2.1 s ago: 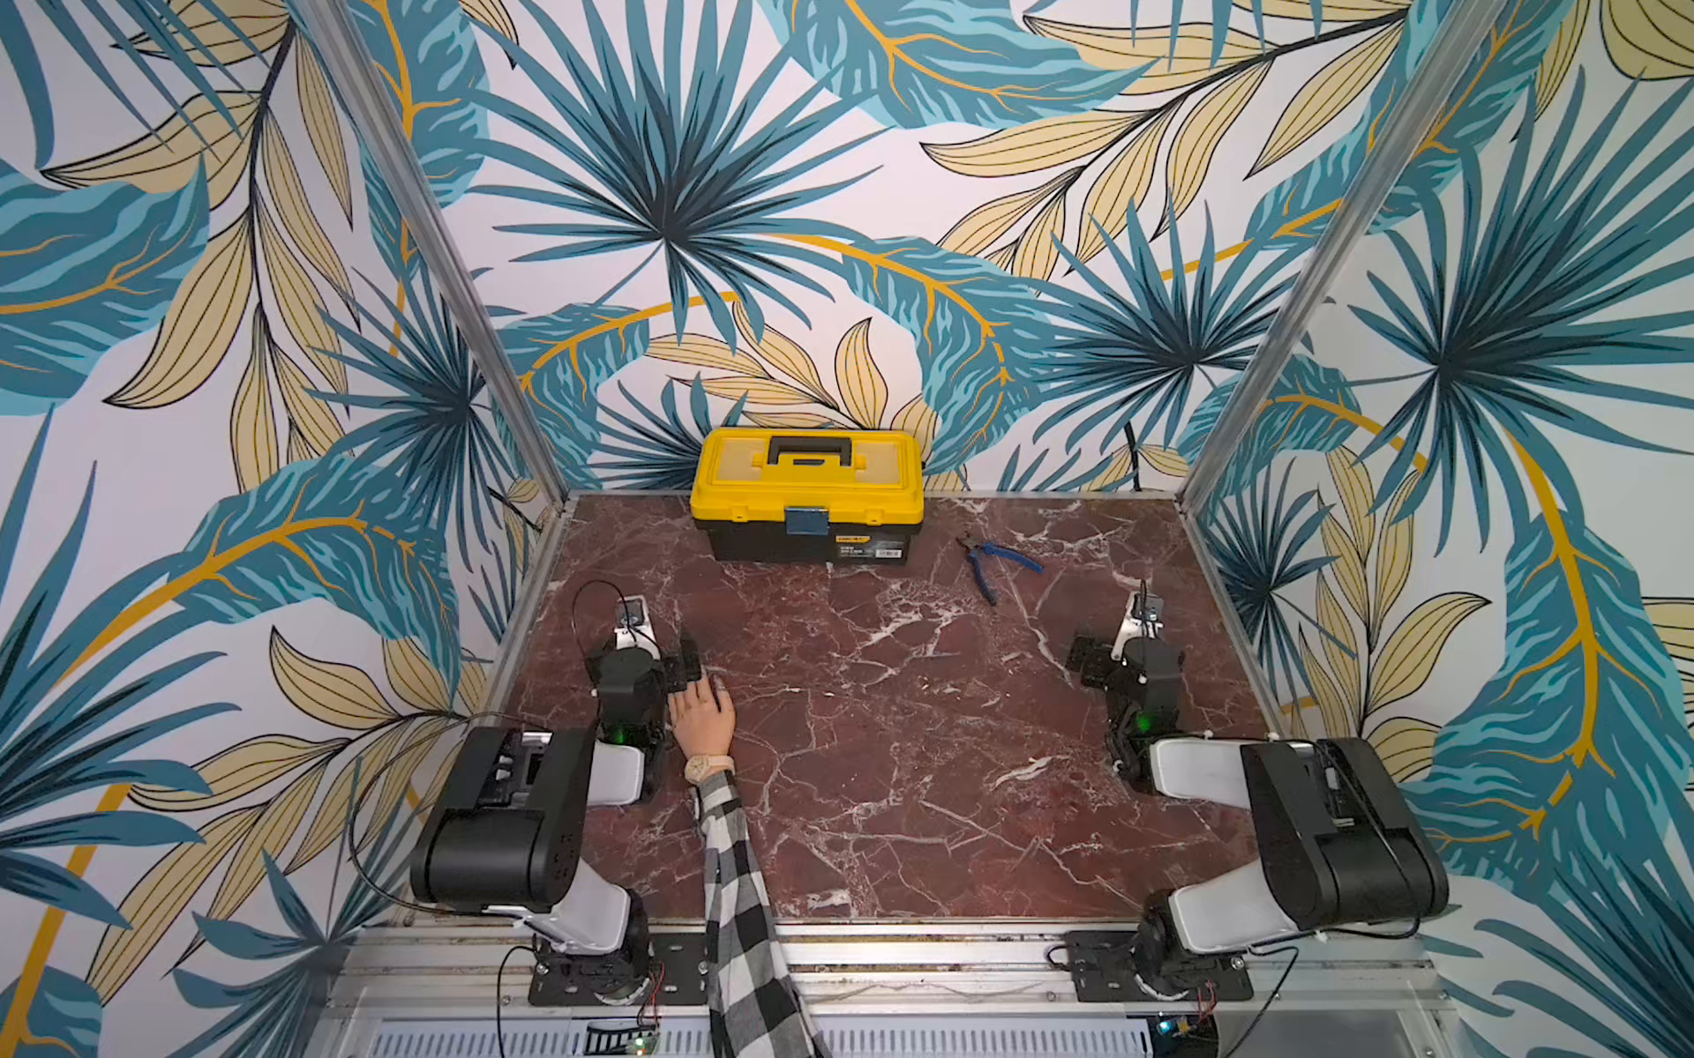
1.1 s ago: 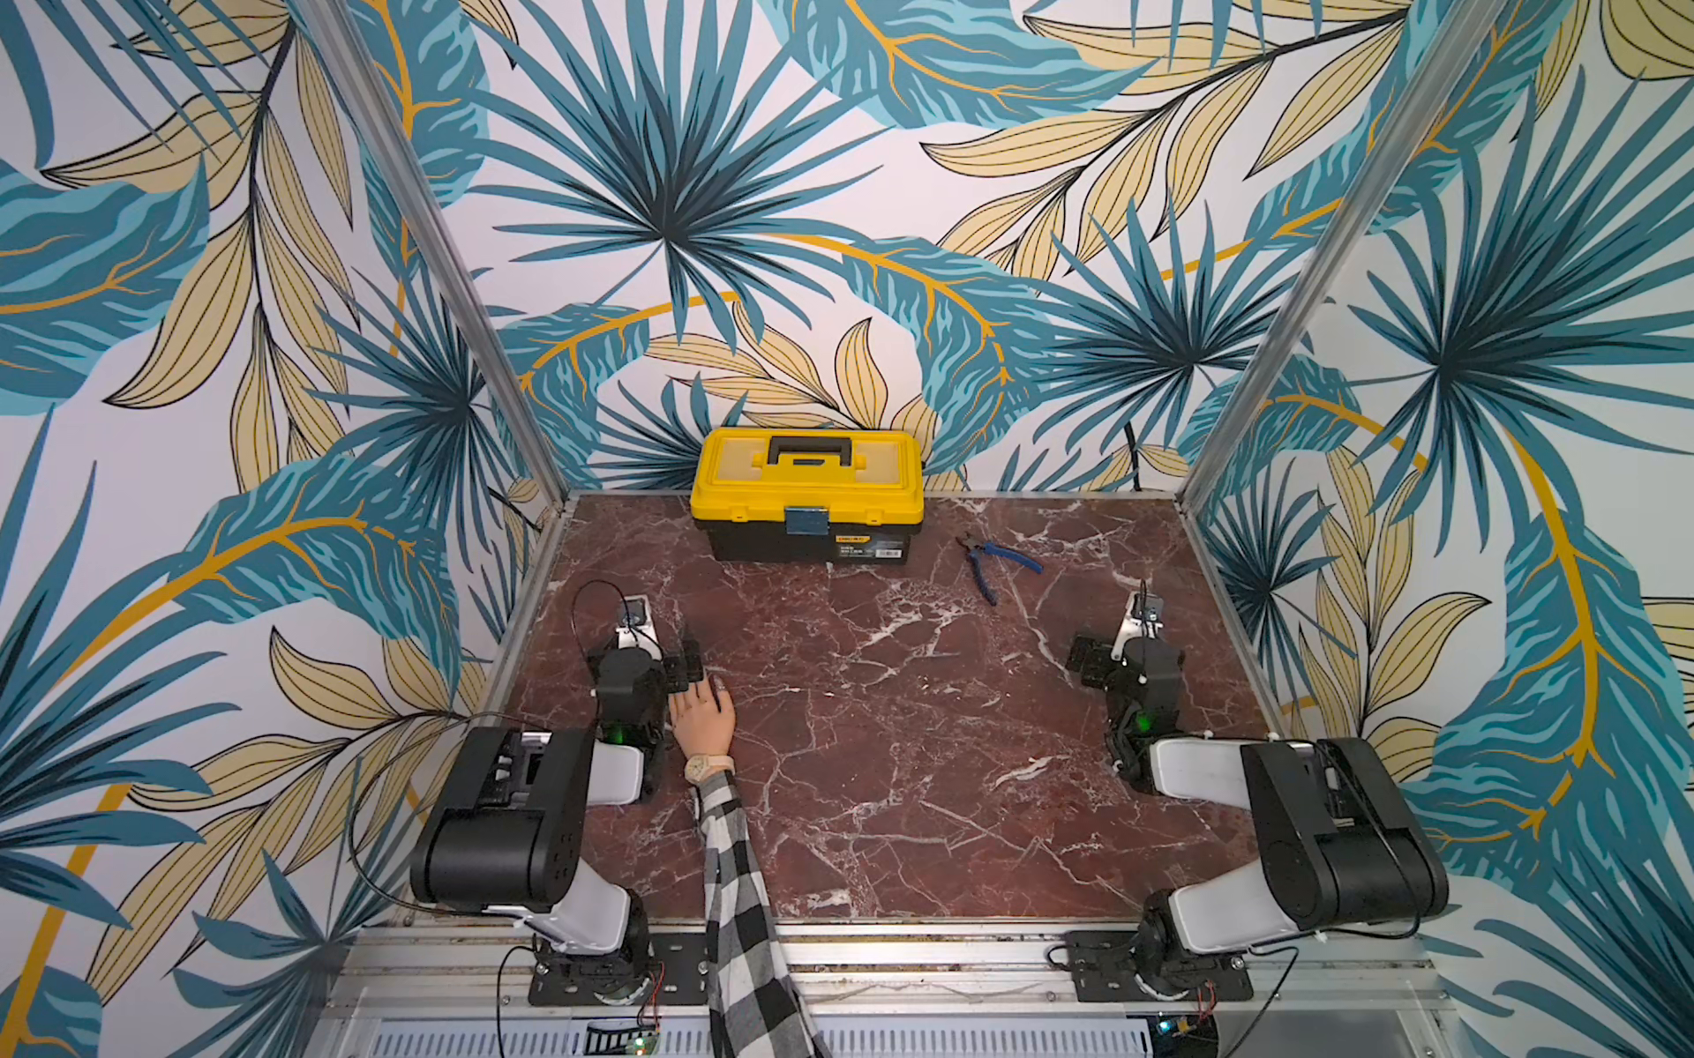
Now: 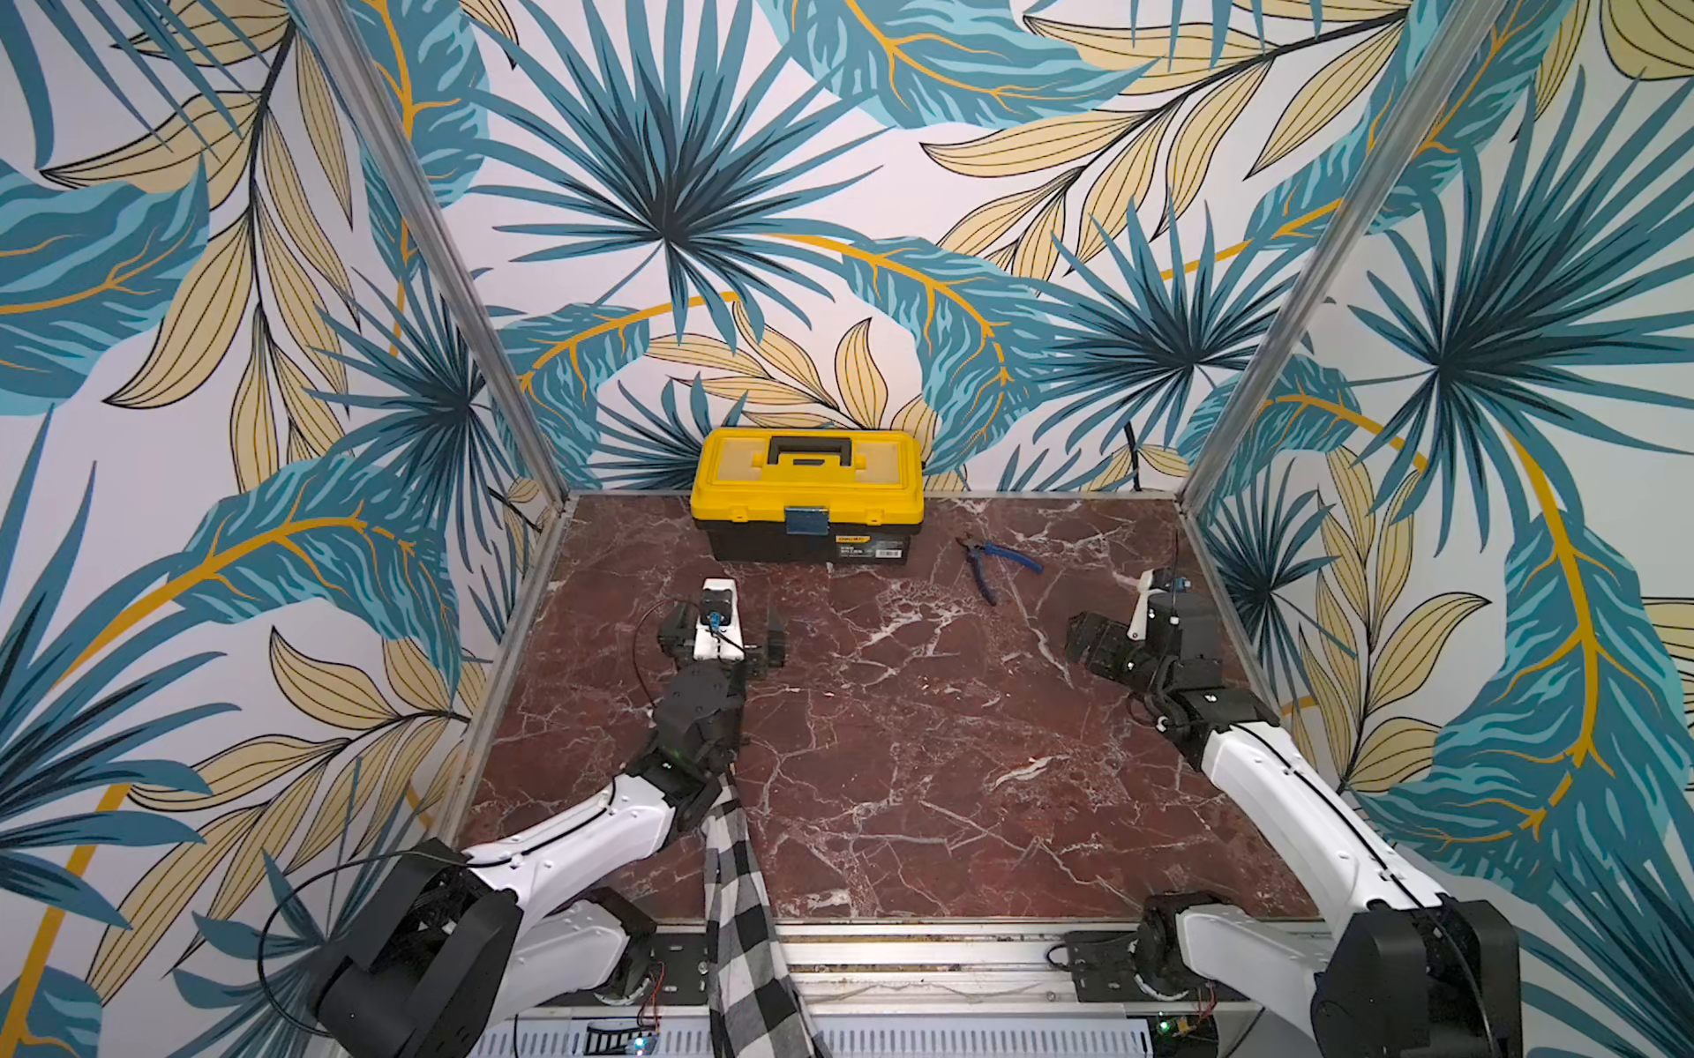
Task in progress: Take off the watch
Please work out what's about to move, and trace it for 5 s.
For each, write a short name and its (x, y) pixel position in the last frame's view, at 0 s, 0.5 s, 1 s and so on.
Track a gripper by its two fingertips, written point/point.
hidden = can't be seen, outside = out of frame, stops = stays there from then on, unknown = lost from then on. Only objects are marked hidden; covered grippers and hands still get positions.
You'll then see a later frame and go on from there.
mannequin arm with plaid sleeve: (738, 891) (738, 891) (738, 891) (738, 891) (738, 891) (748, 888) (770, 881) (860, 862) (871, 862) (879, 862) (918, 863)
left gripper: (670, 630)/(776, 635) (706, 663)/(804, 663) (700, 723)/(783, 724) (692, 756)/(765, 761) (693, 771)/(761, 779) (708, 775)/(774, 783) (738, 770)/(802, 775) (847, 730)/(900, 733) (860, 733)/(913, 738) (871, 733)/(926, 738) (882, 678)/(891, 719)
right gripper: (1075, 624)/(1083, 656) (1023, 656)/(1025, 686) (1003, 669)/(1003, 697) (997, 667)/(997, 694) (993, 659)/(994, 688) (980, 654)/(986, 683) (956, 656)/(971, 685) (924, 659)/(942, 685) (908, 664)/(932, 690) (913, 669)/(934, 696) (953, 675)/(964, 700)

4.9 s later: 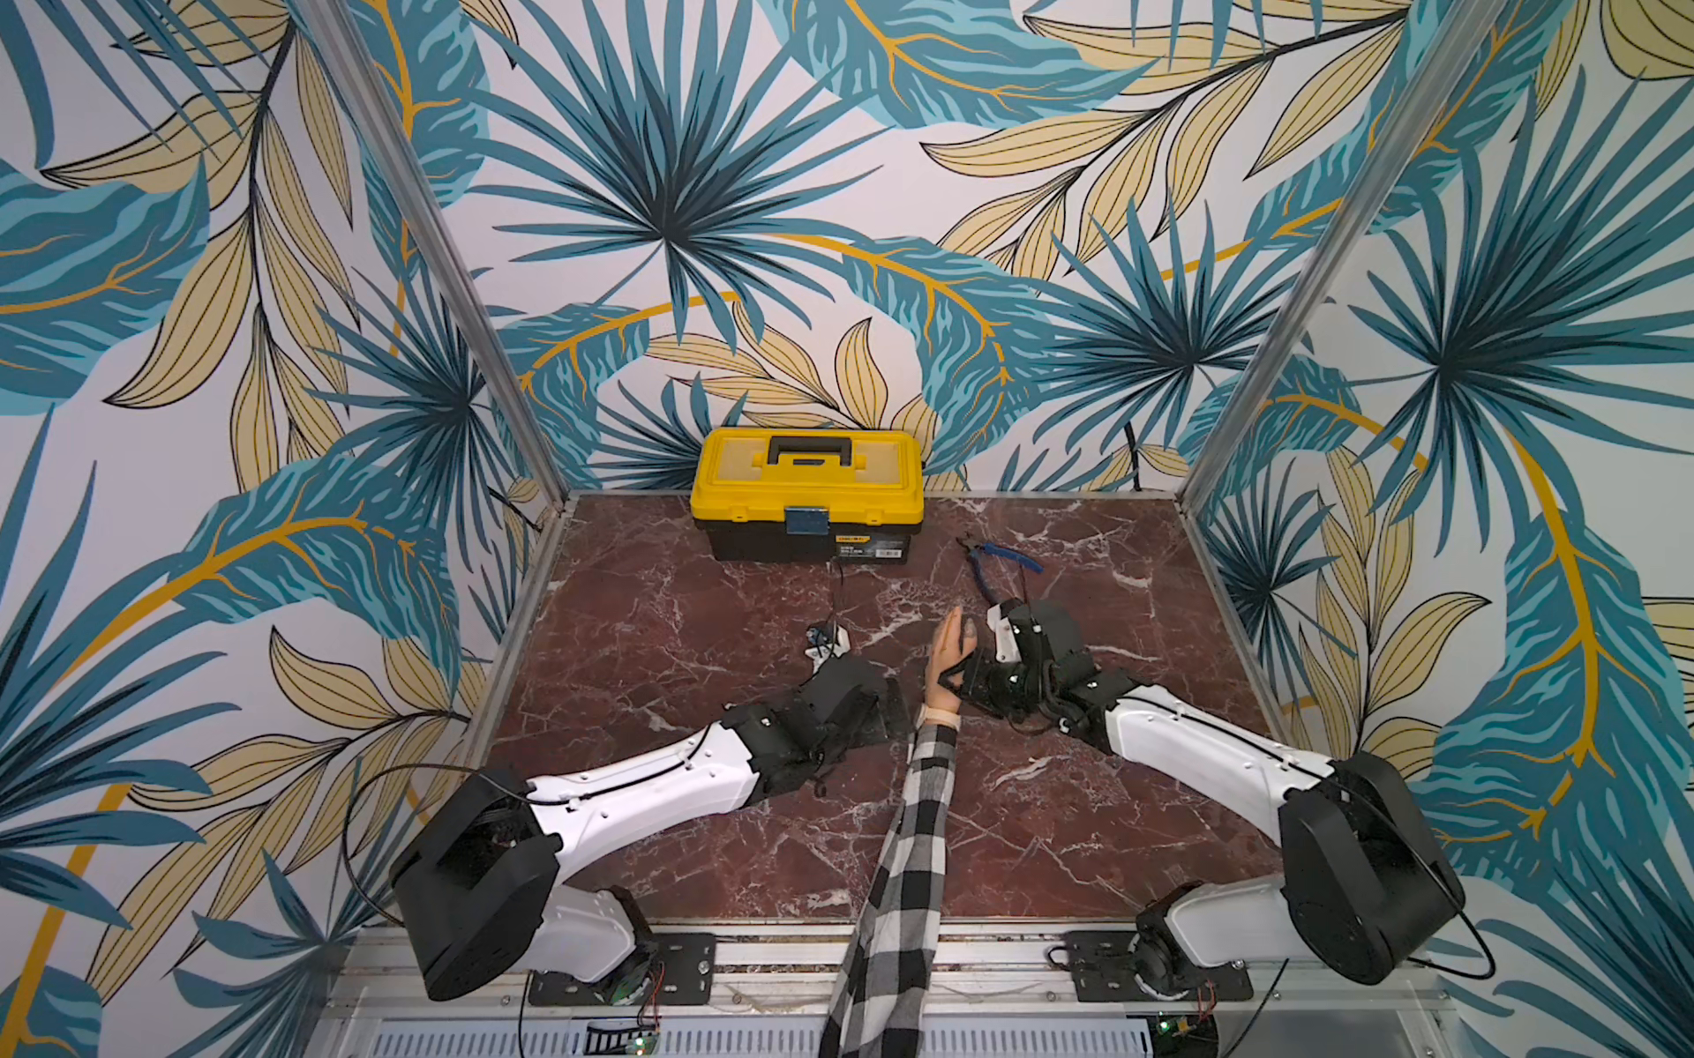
mannequin arm with plaid sleeve: (908, 862) (951, 866) (946, 870) (919, 870) stops
beige wristwatch: (937, 717) (975, 733) (949, 742) (916, 737) (903, 735) stops
left gripper: (895, 688)/(903, 727) (840, 656)/(853, 701) (821, 675)/(834, 720) (813, 678)/(824, 721) (835, 674)/(843, 714) (873, 665)/(878, 701) (883, 665)/(885, 701) stops
right gripper: (945, 674)/(958, 698) (966, 680)/(974, 708) (915, 687)/(932, 713) (870, 676)/(892, 701) (875, 674)/(890, 701) (908, 689)/(910, 721) (913, 698)/(909, 729) stops

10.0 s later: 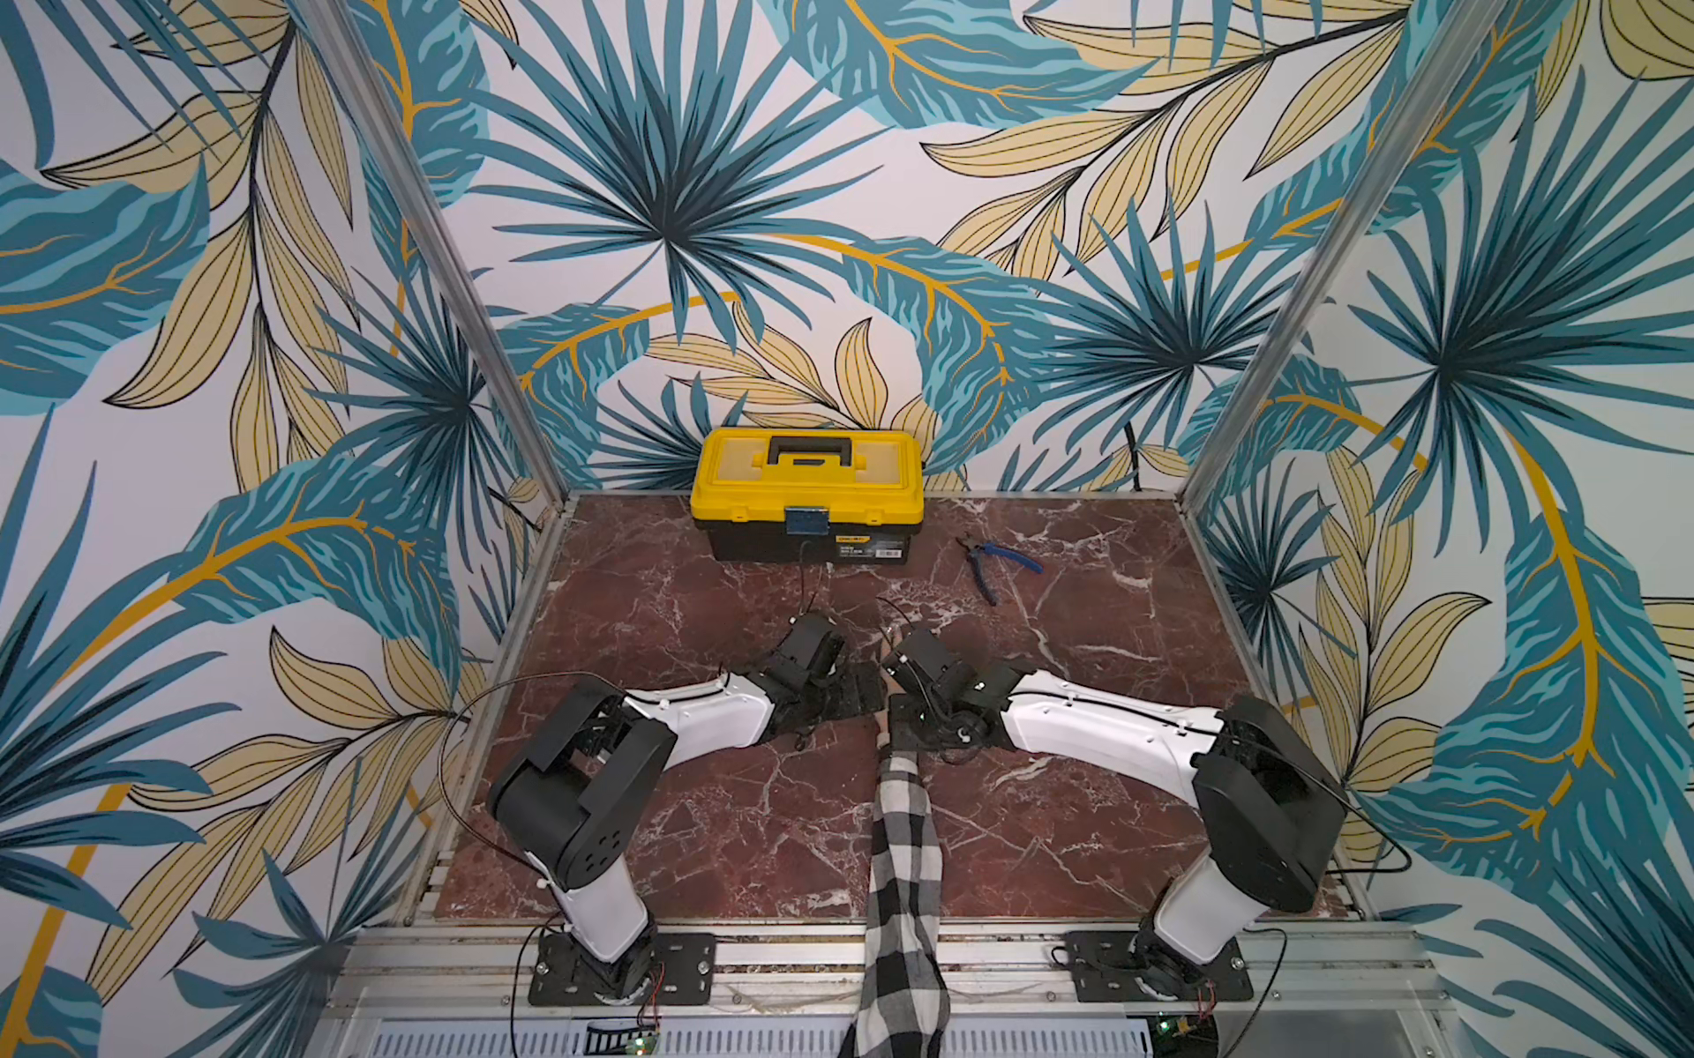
right gripper: (892, 709)/(895, 741) (921, 704)/(916, 735) (918, 698)/(913, 730) (888, 712)/(891, 739) (879, 718)/(887, 745) (889, 715)/(892, 744) (912, 707)/(905, 738) (928, 703)/(918, 730) (945, 698)/(932, 722) (890, 705)/(892, 731) (872, 713)/(880, 739)

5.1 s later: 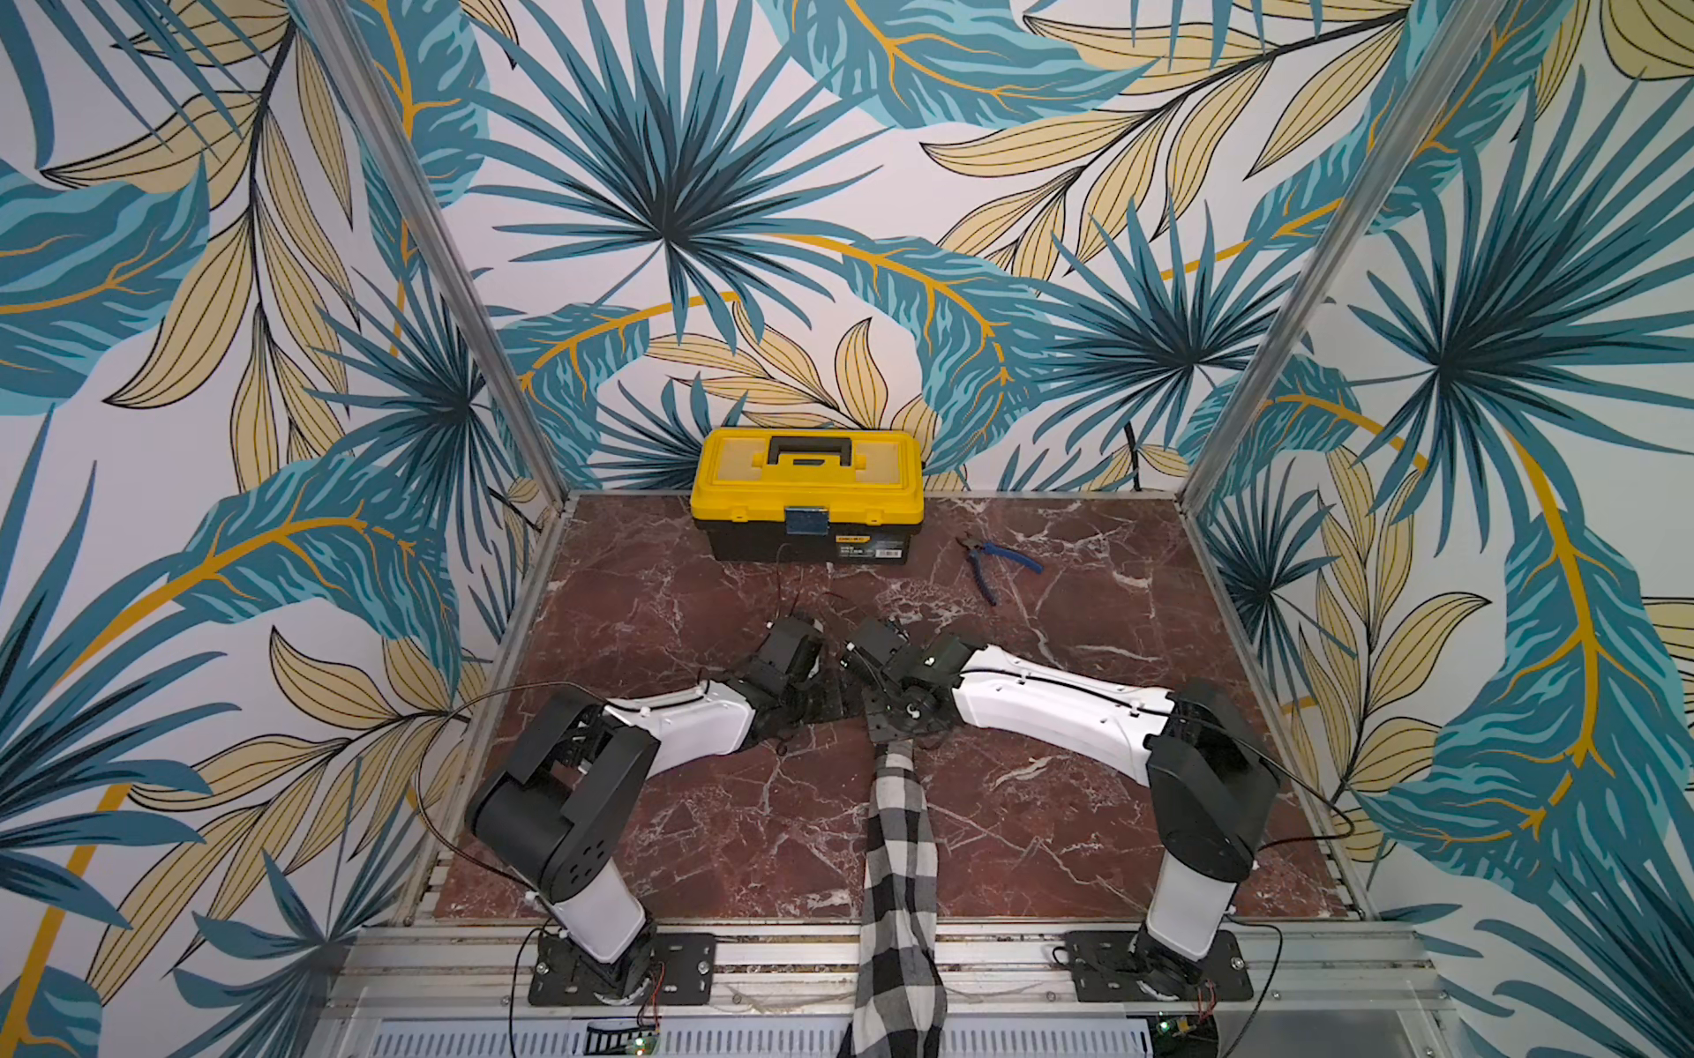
left gripper: (860, 672)/(865, 709) (862, 672)/(867, 709) (864, 672)/(869, 709) (865, 672)/(871, 709) (865, 672)/(871, 709) (865, 672)/(871, 709) (865, 672)/(871, 709) (863, 672)/(869, 709) (863, 672)/(868, 709) (813, 667)/(815, 698) (813, 672)/(815, 704)
right gripper: (871, 714)/(879, 741) (876, 715)/(884, 743) (893, 707)/(892, 733) (916, 690)/(900, 709) (897, 696)/(897, 727) (881, 709)/(887, 741) (900, 706)/(900, 738) (911, 697)/(895, 720) (921, 682)/(908, 709) (863, 711)/(876, 738) (868, 722)/(881, 746)

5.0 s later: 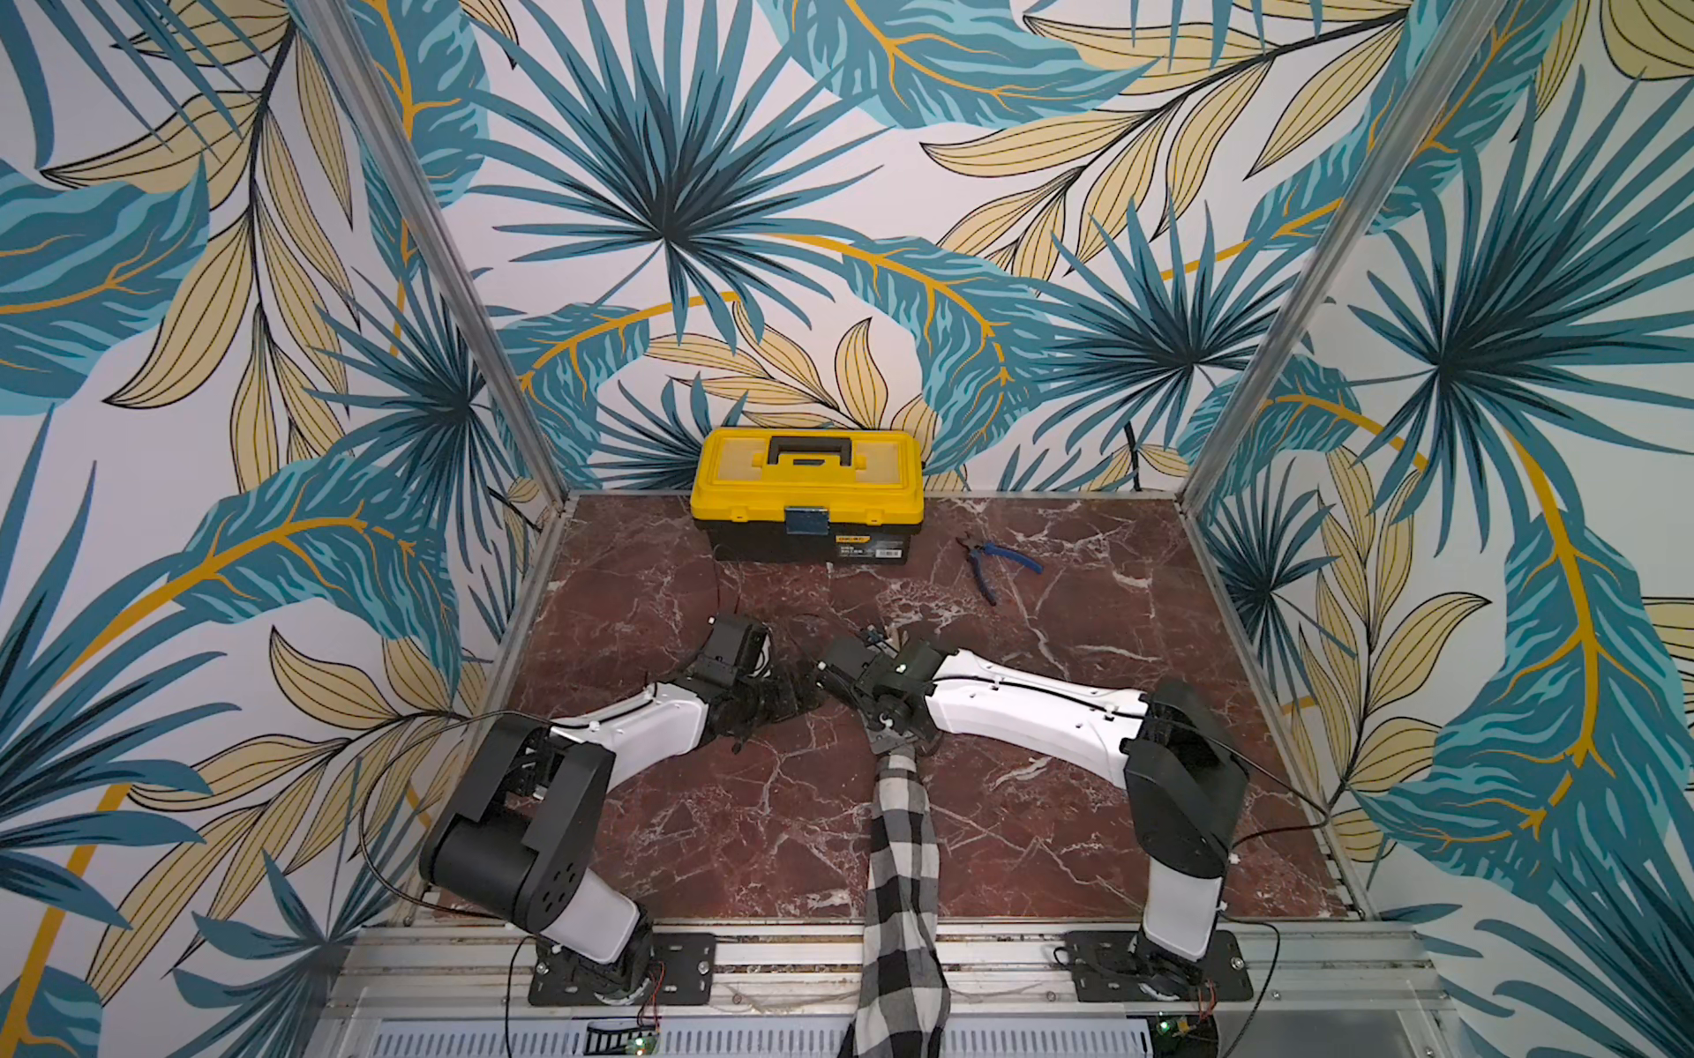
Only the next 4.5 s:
left gripper: (813, 672)/(815, 704) (850, 696)/(852, 725) (871, 706)/(874, 741) (880, 709)/(883, 746) (887, 712)/(890, 746) (890, 712)/(895, 746) (892, 712)/(897, 746) (891, 712)/(896, 746) (884, 710)/(889, 745) (875, 709)/(880, 743)
right gripper: (868, 722)/(881, 746) (873, 722)/(884, 749) (886, 719)/(892, 746) (893, 714)/(895, 743) (898, 710)/(899, 742) (914, 707)/(911, 739) stops

